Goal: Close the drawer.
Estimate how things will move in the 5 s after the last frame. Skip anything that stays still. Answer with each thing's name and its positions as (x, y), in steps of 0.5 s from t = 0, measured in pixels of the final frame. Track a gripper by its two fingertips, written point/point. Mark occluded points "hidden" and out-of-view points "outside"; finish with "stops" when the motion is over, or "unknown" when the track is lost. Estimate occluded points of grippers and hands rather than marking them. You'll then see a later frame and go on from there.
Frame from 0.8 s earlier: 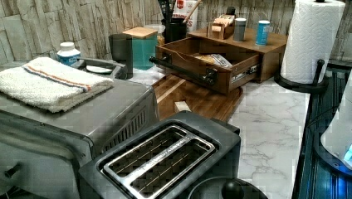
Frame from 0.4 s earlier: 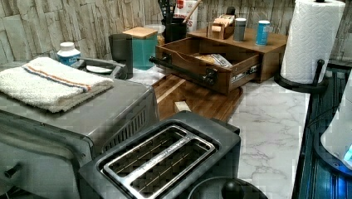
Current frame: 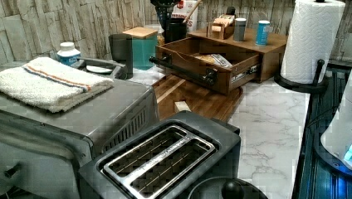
wooden drawer with black handle: (207, 63) (207, 63) (207, 63) (207, 63) (207, 62) (208, 62) (208, 62) (219, 58) (230, 54) (234, 52) (234, 52)
black robot gripper: (163, 30)/(166, 30) (160, 48)/(163, 49) (163, 74)/(167, 75) (164, 81)/(168, 81) (167, 80)/(170, 81) (169, 80)/(173, 81) (172, 80)/(175, 80) (185, 71)/(188, 71) (199, 64)/(203, 65) (206, 61)/(209, 62) (206, 61)/(210, 62)

